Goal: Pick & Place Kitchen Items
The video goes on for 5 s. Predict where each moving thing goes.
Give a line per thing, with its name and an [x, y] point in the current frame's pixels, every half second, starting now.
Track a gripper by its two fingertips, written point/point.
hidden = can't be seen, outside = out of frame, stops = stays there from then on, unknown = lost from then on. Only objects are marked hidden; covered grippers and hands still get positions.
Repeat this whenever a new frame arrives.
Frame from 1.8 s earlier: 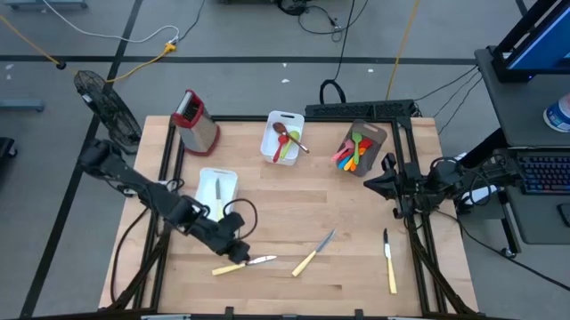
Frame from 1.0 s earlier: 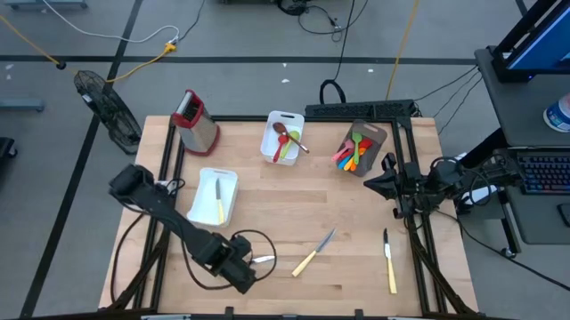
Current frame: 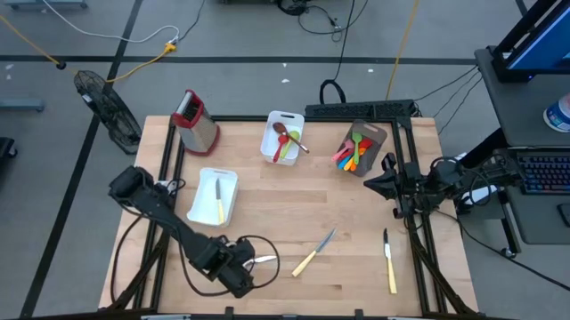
cream-handled knife: [244, 265] [244, 265] [244, 265] [244, 265] [243, 264] [247, 261] [268, 264] [273, 223] [220, 208] [205, 206] [206, 201]
robot's left gripper: [238, 262]/[245, 274] [238, 262]/[242, 276] [238, 261]/[240, 275] [237, 262]/[239, 276] [237, 262]/[238, 268] [243, 267]/[243, 269] [265, 269]/[265, 270] [274, 231]/[275, 231] [223, 213]/[224, 213] [206, 214]/[207, 214] [203, 205]/[204, 204]

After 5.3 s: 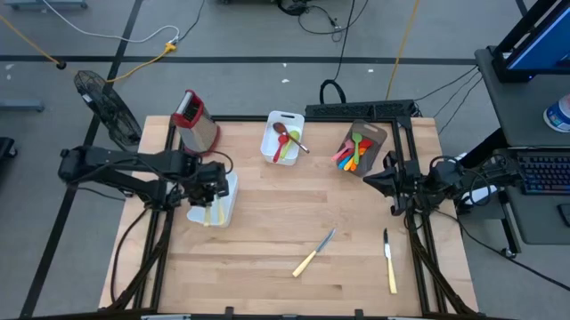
robot's left gripper: [207, 206]/[209, 205] [212, 206]/[215, 206] [208, 209]/[220, 207] [233, 191]/[242, 188] [271, 192]/[276, 195] [284, 217]/[292, 225] [292, 234]/[298, 244] [298, 241]/[306, 251] [307, 247]/[316, 254] [312, 254]/[321, 262] [315, 251]/[323, 260]

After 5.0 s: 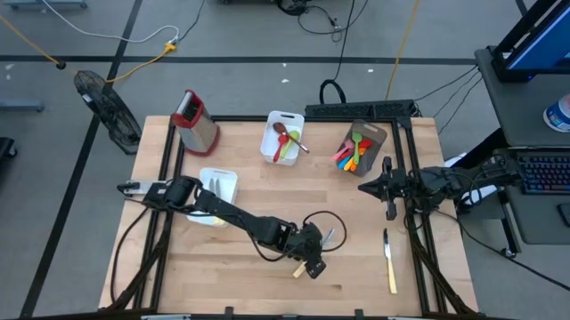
robot's left gripper: [315, 251]/[323, 260] [310, 250]/[317, 261] [299, 250]/[307, 260] [299, 247]/[307, 256] [312, 241]/[321, 251] [306, 246]/[311, 255] [309, 246]/[312, 256] [309, 248]/[310, 258] [307, 243]/[308, 254] [298, 244]/[299, 254] [301, 251]/[302, 253]

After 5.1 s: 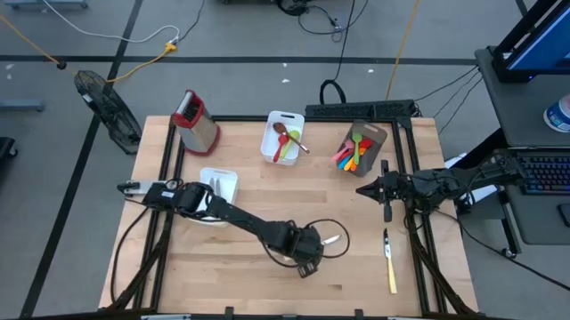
cream-handled knife: [312, 248] [313, 246] [316, 240] [299, 229] [268, 214] [237, 198] [218, 198] [203, 197] [207, 195] stops
robot's left gripper: [301, 252]/[302, 254] [307, 251]/[308, 253] [309, 249]/[311, 251] [300, 233]/[301, 234] [253, 198]/[255, 199] [232, 204]/[235, 204] [200, 214]/[203, 213] [197, 205]/[199, 205] [202, 203]/[204, 203] [200, 202]/[205, 202] [197, 203]/[208, 203]

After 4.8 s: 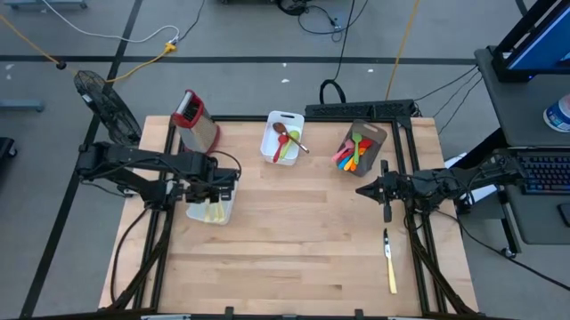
robot's left gripper: [197, 203]/[207, 203] [206, 197]/[218, 197] [205, 203]/[216, 204] [228, 207]/[235, 212] [242, 211]/[246, 217] [244, 203]/[248, 211] [244, 202]/[248, 212] [256, 219]/[257, 228] [249, 205]/[247, 215] [218, 191]/[214, 202] [208, 186]/[204, 197]

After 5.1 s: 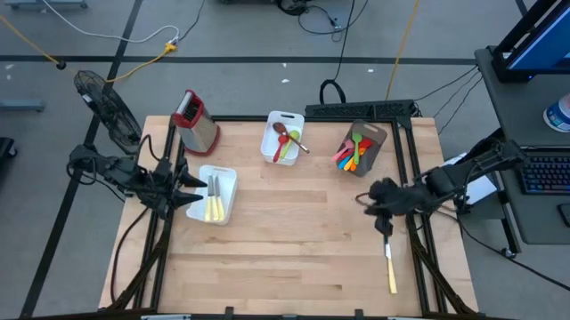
cream-handled knife: [389, 261] [389, 261] [389, 261] [389, 261] [389, 261] [389, 261] [389, 261] [389, 261] [371, 255] [361, 248] [353, 242]
robot's right gripper: [363, 210]/[363, 210] [396, 254]/[396, 254] [399, 266]/[399, 266] [396, 274]/[397, 273] [391, 271]/[400, 270] [388, 267]/[397, 266] [384, 258]/[393, 258] [383, 252]/[391, 253] [383, 241]/[385, 241] [366, 235]/[366, 235] [358, 233]/[358, 233]

